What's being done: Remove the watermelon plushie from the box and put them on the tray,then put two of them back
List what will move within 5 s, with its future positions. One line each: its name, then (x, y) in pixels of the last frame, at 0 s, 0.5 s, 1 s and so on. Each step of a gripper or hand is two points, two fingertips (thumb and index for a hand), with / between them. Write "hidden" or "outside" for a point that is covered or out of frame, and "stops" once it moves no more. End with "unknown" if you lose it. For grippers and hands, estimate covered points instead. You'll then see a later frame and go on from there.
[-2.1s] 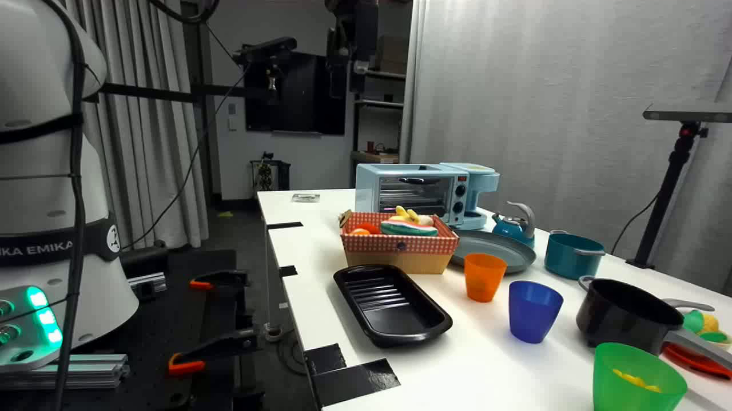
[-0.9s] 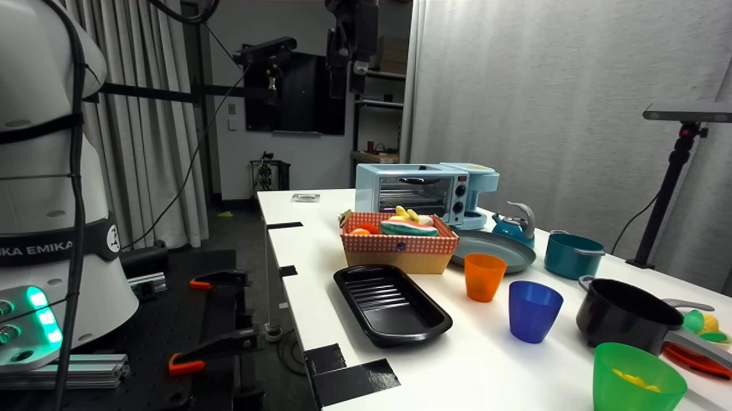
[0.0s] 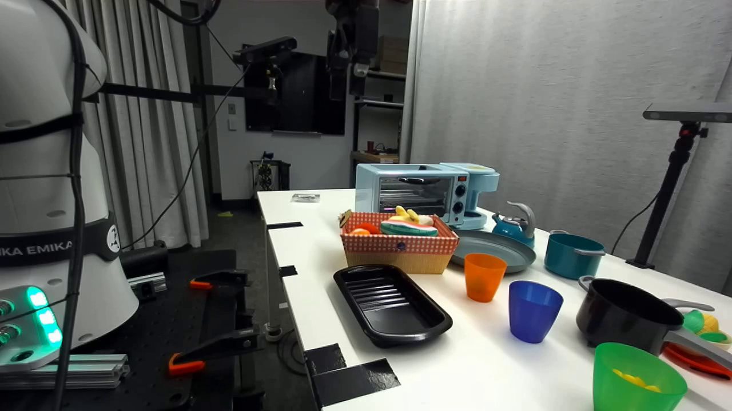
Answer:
white VR controller: hidden hidden hidden (105, 137) (128, 146) (135, 155) (132, 163) (134, 169) (137, 173) (145, 172) (144, 179)
operator's hand: outside outside (87, 129)/(109, 134) (109, 136)/(134, 140) (130, 144)/(157, 150) (136, 155)/(162, 161) (131, 164)/(158, 171) (133, 170)/(159, 177) (136, 174)/(162, 181) (143, 173)/(168, 180) (142, 179)/(167, 187)
gripper: (357, 95)/(339, 99) (366, 123)/(345, 125) (390, 153)/(365, 151) (394, 166)/(368, 163) (405, 175)/(381, 171) (410, 189)/(394, 184) (405, 203)/(396, 198) (413, 213)/(406, 207) (408, 221)/(403, 214) stops

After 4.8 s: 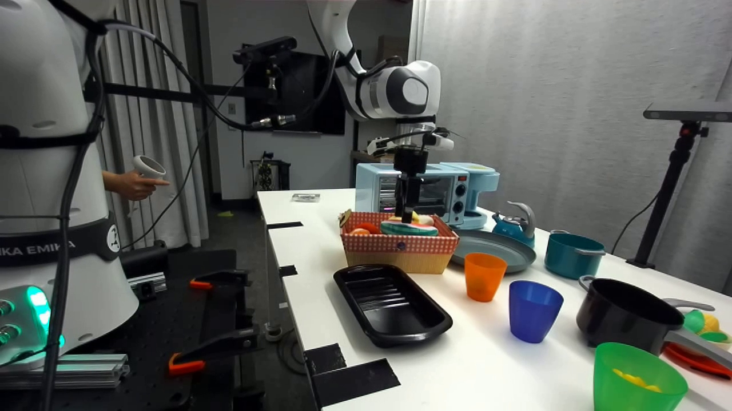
watermelon slice plushie: (408, 228) (409, 228) (409, 227) (409, 225) (411, 216) (404, 219) (393, 229) (385, 245) (388, 273) (392, 300) (392, 303)
white VR controller: (146, 176) (138, 175) (126, 167) (115, 159) hidden hidden hidden hidden hidden (96, 177) (100, 171)
operator's hand: (144, 176)/(169, 184) (135, 175)/(160, 183) (124, 167)/(149, 176) (113, 160)/(138, 168) outside outside outside outside outside (96, 180)/(119, 188) (100, 174)/(125, 182)
gripper: (407, 222)/(400, 216) (410, 229)/(403, 222) (407, 236)/(403, 232) (408, 232)/(407, 231) (411, 220)/(410, 219) (406, 220)/(405, 219) (386, 237)/(385, 236) (381, 245)/(380, 244) (382, 244)/(381, 243) (388, 240)/(384, 235) (398, 232)/(389, 226)

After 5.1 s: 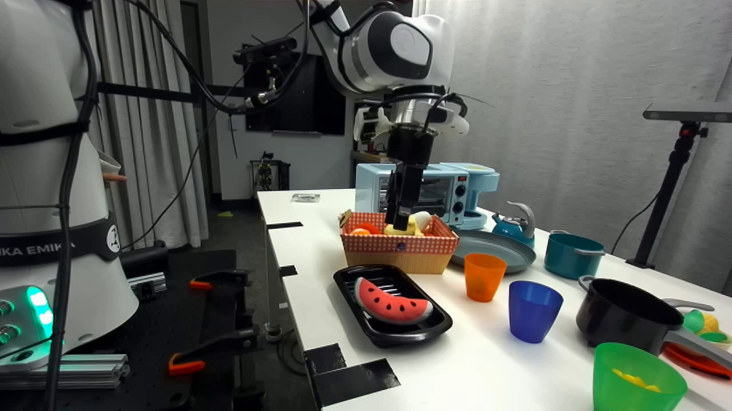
peeled banana plushie: (407, 225) (407, 225) (407, 225) (407, 225) (407, 225) (407, 225) (407, 225) (408, 226) (411, 225) (417, 219) (423, 210)
white VR controller: (102, 169) (116, 161) (129, 158) (143, 157) (148, 160) (153, 168) (156, 177) (154, 178) (147, 168) (140, 158) hidden
operator's hand: (102, 172)/(127, 179) (119, 161)/(147, 167) (132, 156)/(160, 162) (144, 156)/(170, 160) (150, 159)/(174, 164) (155, 168)/(178, 172) (157, 176)/(179, 182) (154, 177)/(174, 184) (148, 168)/(167, 174) (131, 157)/(152, 163) (109, 156)/(126, 161)
gripper: (400, 230)/(391, 224) (413, 215)/(400, 211) (421, 202)/(402, 201) (424, 200)/(404, 199) (422, 202)/(403, 200) (416, 210)/(397, 206) (415, 221)/(397, 217) (412, 234)/(396, 229) (410, 235)/(404, 233) (417, 224)/(414, 223) (426, 212)/(424, 211)

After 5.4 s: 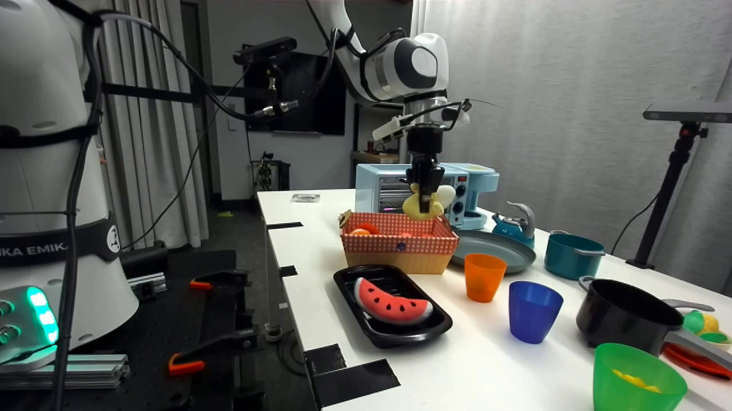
peeled banana plushie: (428, 202) (412, 208) (401, 216) (392, 225) (385, 250) (379, 275) stops
white VR controller: hidden hidden hidden hidden hidden (103, 160) (121, 157) (141, 158) (151, 167) (152, 175) (144, 171)
operator's hand: (91, 155)/(105, 160) outside outside (92, 179)/(109, 183) (99, 170)/(120, 175) (106, 162)/(131, 166) (125, 157)/(152, 162) (143, 157)/(166, 163) (152, 166)/(175, 170) (153, 174)/(175, 179) (147, 169)/(171, 175)
gripper: (425, 211)/(422, 210) (408, 217)/(405, 216) (389, 230)/(387, 230) (388, 234)/(383, 232) (393, 231)/(382, 225) (399, 226)/(385, 221) (422, 204)/(401, 202) (427, 198)/(400, 196) (433, 205)/(402, 202) stops

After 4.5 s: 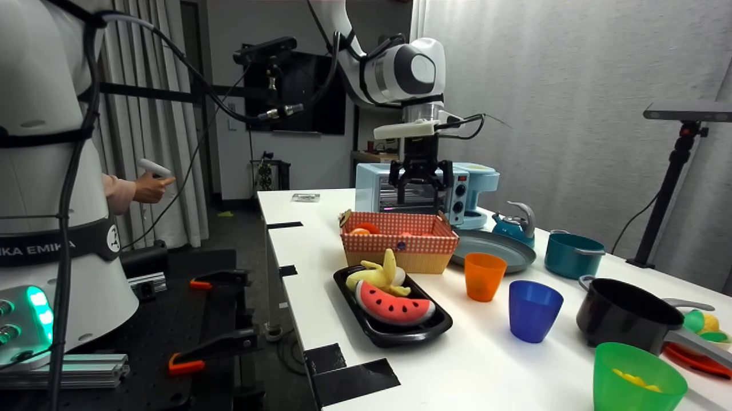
white VR controller: (152, 176) (143, 170) (128, 148) (129, 154) (130, 164) (132, 175) (132, 185) (132, 182) (141, 178) (149, 186) (145, 195)
operator's hand: (153, 175)/(175, 179) (145, 167)/(171, 173) (132, 146)/(163, 150) (133, 153)/(163, 155) (134, 163)/(163, 165) (135, 175)/(161, 176) (136, 185)/(160, 185) (135, 182)/(161, 182) (143, 177)/(168, 178) (150, 186)/(174, 187) (146, 195)/(170, 196)
gripper: (436, 207)/(403, 204) (435, 208)/(402, 204) (435, 208)/(402, 204) (435, 208)/(402, 204) (434, 209)/(401, 204) (430, 208)/(397, 203) (426, 209)/(394, 203) (410, 240)/(379, 230) (416, 240)/(384, 230) (428, 232)/(396, 225) (427, 236)/(395, 229)

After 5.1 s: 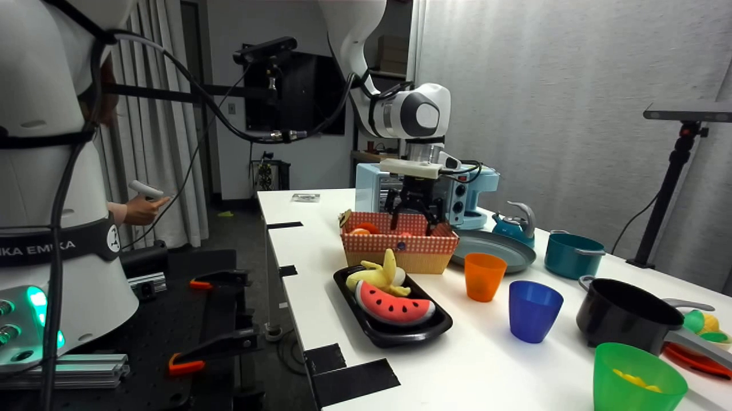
purple plushie: hidden hidden hidden hidden hidden hidden (403, 232) (405, 207) (411, 189) (421, 186) (420, 187)
white VR controller: (144, 198) (139, 205) (134, 213) (132, 218) (128, 216) (120, 190) (109, 154) (116, 148) (120, 147) (119, 163) (117, 176)
operator's hand: (145, 198)/(169, 199) (140, 205)/(165, 206) (135, 212)/(160, 213) (133, 218)/(157, 219) (127, 217)/(151, 219) (120, 190)/(142, 194) (109, 153)/(133, 159) (116, 146)/(141, 152) (120, 146)/(146, 151) (119, 162)/(146, 167) (117, 176)/(144, 182)
gripper: (427, 238)/(395, 230) (427, 239)/(396, 231) (426, 239)/(394, 231) (425, 239)/(394, 230) (423, 268)/(393, 256) (418, 270)/(402, 264) (403, 251)/(401, 251) (401, 222)/(401, 222) (416, 207)/(416, 207) (429, 207)/(429, 207) (425, 209)/(425, 209)

